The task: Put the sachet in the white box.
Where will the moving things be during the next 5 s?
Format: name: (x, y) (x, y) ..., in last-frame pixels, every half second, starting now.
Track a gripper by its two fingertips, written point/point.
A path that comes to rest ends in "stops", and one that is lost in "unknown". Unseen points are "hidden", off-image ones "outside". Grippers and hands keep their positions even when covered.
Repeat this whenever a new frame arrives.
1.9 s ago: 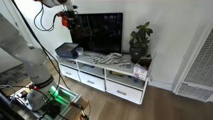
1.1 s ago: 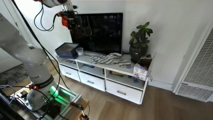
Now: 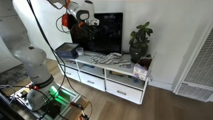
gripper: (94, 40)/(89, 36) (100, 47)/(96, 41) (105, 52)/(102, 46) (108, 57)/(106, 51) (108, 57)/(106, 50) (113, 61)/(111, 55) (118, 65)/(117, 58) (120, 67)/(119, 60) (121, 68)/(121, 63) (122, 68)/(121, 64) (123, 68)/(122, 64)

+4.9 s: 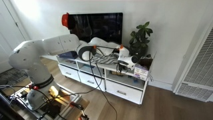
purple sachet: hidden hidden hidden hidden (130, 64) (132, 59) (136, 54) (139, 53) (141, 56) (144, 60) (145, 63)
gripper: (123, 68)/(122, 64) (123, 66)/(122, 64) (122, 65)/(122, 65) (124, 64)/(124, 64) (126, 60)/(126, 60) (129, 57)/(129, 56) (134, 51)/(134, 51) (136, 49)/(136, 49) (138, 52)/(138, 52) (142, 55)/(142, 55) (144, 57)/(144, 57)

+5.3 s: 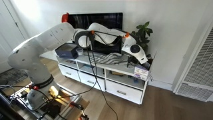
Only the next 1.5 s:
gripper: (143, 60)/(144, 58) (141, 60)/(142, 54) (134, 58)/(134, 50) (125, 60)/(123, 53)

